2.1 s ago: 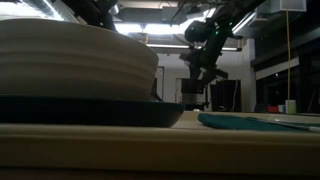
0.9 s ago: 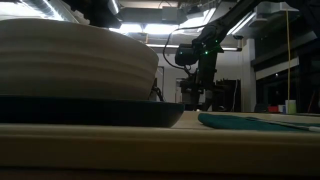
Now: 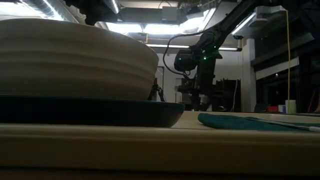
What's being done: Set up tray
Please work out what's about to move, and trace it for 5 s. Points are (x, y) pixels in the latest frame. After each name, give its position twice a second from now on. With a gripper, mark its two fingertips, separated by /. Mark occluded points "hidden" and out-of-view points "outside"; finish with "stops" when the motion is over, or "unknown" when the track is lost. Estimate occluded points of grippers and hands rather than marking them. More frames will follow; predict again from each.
orange-handled spoon: (202, 112) (199, 112) (199, 86) (232, 64) (271, 96) (274, 118) (276, 122) (272, 123) (268, 123) stops
left gripper: (98, 50)/(110, 50) (98, 50)/(110, 50) (93, 48)/(105, 48) (87, 45)/(100, 45) stops
right gripper: (196, 114)/(202, 115) (195, 114)/(198, 114) (190, 91)/(193, 91) (214, 73)/(218, 73) (245, 100)/(250, 100) (259, 119)/(266, 119) (264, 123)/(270, 123) (264, 125)/(271, 125) (265, 126)/(275, 126) (258, 73)/(279, 72) outside

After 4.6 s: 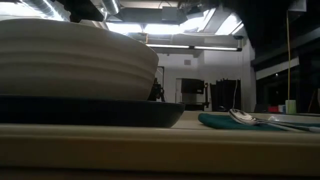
left gripper: (85, 45)/(98, 45) (87, 46)/(100, 46) (90, 47)/(102, 47) (92, 48)/(105, 48) (96, 49)/(108, 49) (98, 51)/(110, 51) (99, 53)/(111, 53) (100, 56)/(112, 56) (99, 66)/(112, 66) (96, 88)/(108, 88) (93, 103)/(105, 103)

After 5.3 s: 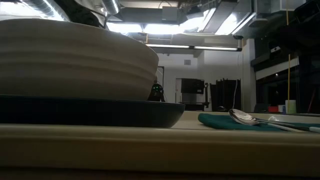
left gripper: (93, 107)/(105, 107) (95, 112)/(106, 112) (97, 114)/(104, 114) (98, 114)/(103, 114) (99, 113)/(102, 113) (110, 82)/(113, 82) outside outside outside outside (218, 34)/(221, 32)

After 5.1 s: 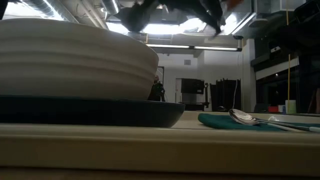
orange-handled fork: (225, 16) (258, 76) (262, 73) (252, 83) (262, 106) (254, 123) (238, 122) (241, 122) (237, 122) (235, 122) (234, 122)
white ribbed bowl: (73, 61) (80, 63) (74, 61) (73, 61) (66, 59) stops
left gripper: (218, 34)/(221, 32) (240, 81)/(243, 79) (238, 80)/(241, 78) (227, 88)/(231, 86) (234, 109)/(239, 107) (238, 125)/(243, 123) (229, 125)/(234, 123) (232, 125)/(236, 123) (231, 126)/(241, 123) (230, 93)/(245, 87) (230, 49)/(249, 40)

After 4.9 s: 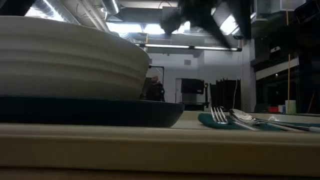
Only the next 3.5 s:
left gripper: (230, 49)/(249, 40) outside outside outside (55, 33)/(67, 30) (55, 60)/(67, 59) (55, 69)/(67, 69) (55, 70)/(67, 70)

